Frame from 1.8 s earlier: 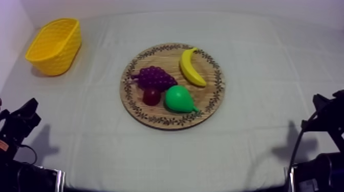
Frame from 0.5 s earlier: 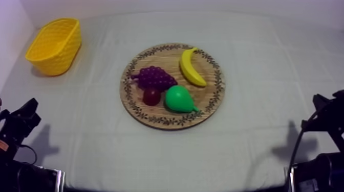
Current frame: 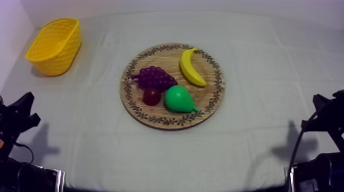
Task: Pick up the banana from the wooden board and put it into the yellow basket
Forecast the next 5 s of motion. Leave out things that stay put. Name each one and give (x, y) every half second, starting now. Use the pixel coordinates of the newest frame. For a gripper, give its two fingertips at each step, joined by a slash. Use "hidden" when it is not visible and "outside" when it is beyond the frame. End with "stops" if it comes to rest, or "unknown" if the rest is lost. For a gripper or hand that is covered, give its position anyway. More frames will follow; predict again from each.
robot's left gripper: (32, 96)/(32, 96) (29, 59)/(29, 59) outside outside (167, 4)/(167, 4) (184, 16)/(185, 16) (161, 26)/(199, 23) (163, 32)/(203, 28) (167, 47)/(203, 43) (172, 57)/(206, 53) (170, 66)/(202, 62)

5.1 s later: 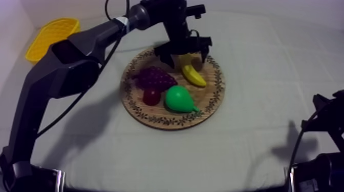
yellow banana: (190, 68) (190, 68) (189, 61) (148, 20) (87, 24) (62, 31) (45, 39) (46, 45) (52, 50) stops
robot's left gripper: (171, 66)/(201, 62) (177, 68)/(195, 66) (179, 59)/(190, 57) (137, 21)/(150, 17) (77, 19)/(88, 14) (44, 35)/(54, 32) (34, 34)/(43, 31) (35, 38)/(53, 34) (27, 34)/(50, 27) (11, 33)/(30, 25) (6, 58)/(12, 56)

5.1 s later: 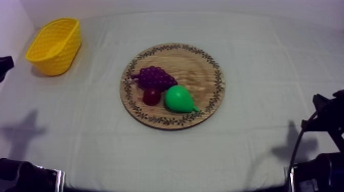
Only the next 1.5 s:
robot's left gripper: (8, 64)/(12, 62) (27, 94)/(27, 94) (35, 102)/(35, 102) (39, 102)/(39, 102)

